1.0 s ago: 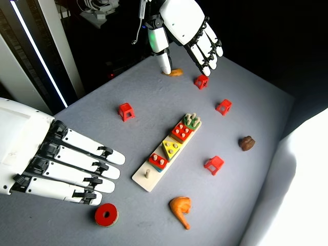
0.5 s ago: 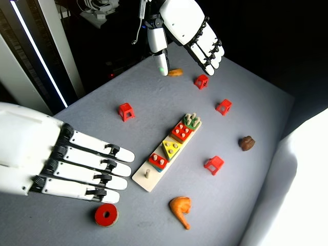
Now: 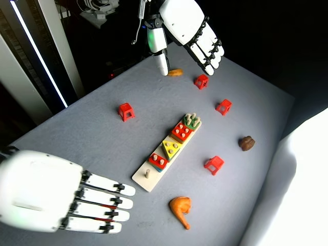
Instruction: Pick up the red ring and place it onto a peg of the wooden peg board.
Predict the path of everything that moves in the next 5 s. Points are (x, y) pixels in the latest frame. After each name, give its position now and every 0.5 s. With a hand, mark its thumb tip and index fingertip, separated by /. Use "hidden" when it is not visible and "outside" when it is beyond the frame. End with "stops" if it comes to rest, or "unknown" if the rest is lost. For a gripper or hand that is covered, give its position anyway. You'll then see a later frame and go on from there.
left robot hand: (79, 184)/(134, 192) (85, 210)/(129, 222) (90, 211)/(131, 221) (94, 211)/(125, 218) (93, 210)/(116, 213) (111, 193)/(133, 195) (128, 177)/(150, 178) (141, 164)/(163, 165) (142, 158)/(163, 158) (140, 164)/(161, 165) (138, 166)/(159, 166)

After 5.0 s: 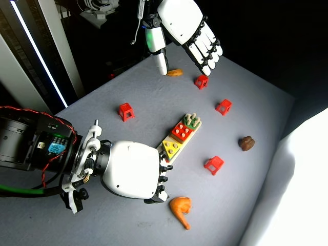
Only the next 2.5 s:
left robot hand: (138, 166)/(159, 166) (139, 172)/(160, 173) (137, 172)/(168, 172) (111, 164)/(153, 169) (85, 157)/(137, 165) (64, 151)/(125, 162)

